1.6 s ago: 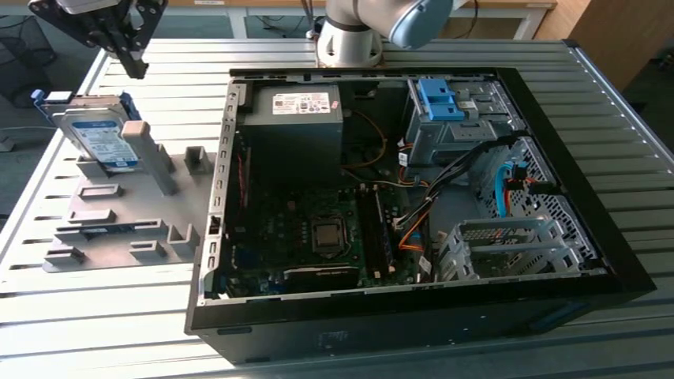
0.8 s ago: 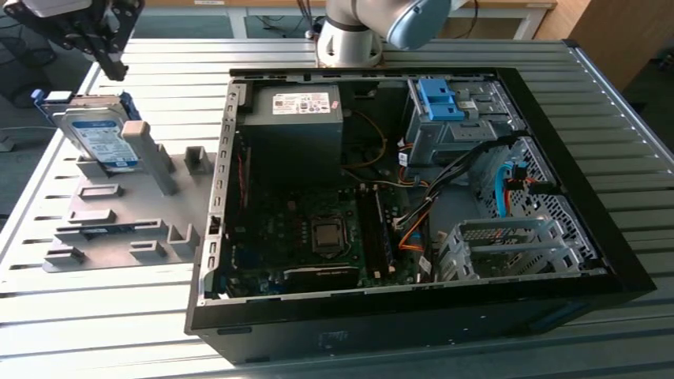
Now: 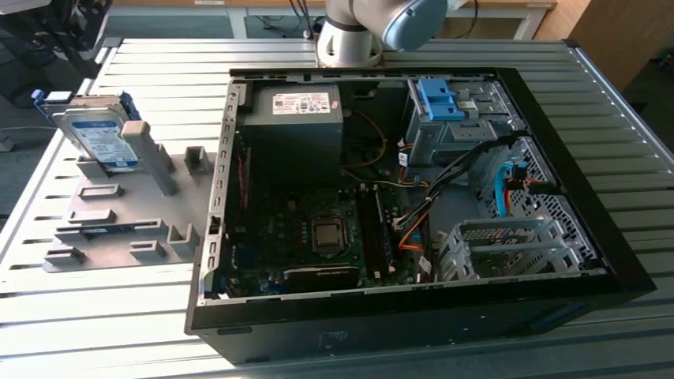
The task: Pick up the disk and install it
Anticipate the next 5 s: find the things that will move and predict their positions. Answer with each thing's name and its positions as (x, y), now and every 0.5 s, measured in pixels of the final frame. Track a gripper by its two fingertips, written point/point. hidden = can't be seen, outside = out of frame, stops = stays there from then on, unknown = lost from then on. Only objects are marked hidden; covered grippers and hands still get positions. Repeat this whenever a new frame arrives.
gripper: (99, 76)/(99, 76) (93, 75)/(92, 75) (82, 75)/(81, 75) (77, 78)/(76, 78) (71, 79)/(70, 80) (65, 80)/(64, 80) (57, 80)/(57, 80) stops

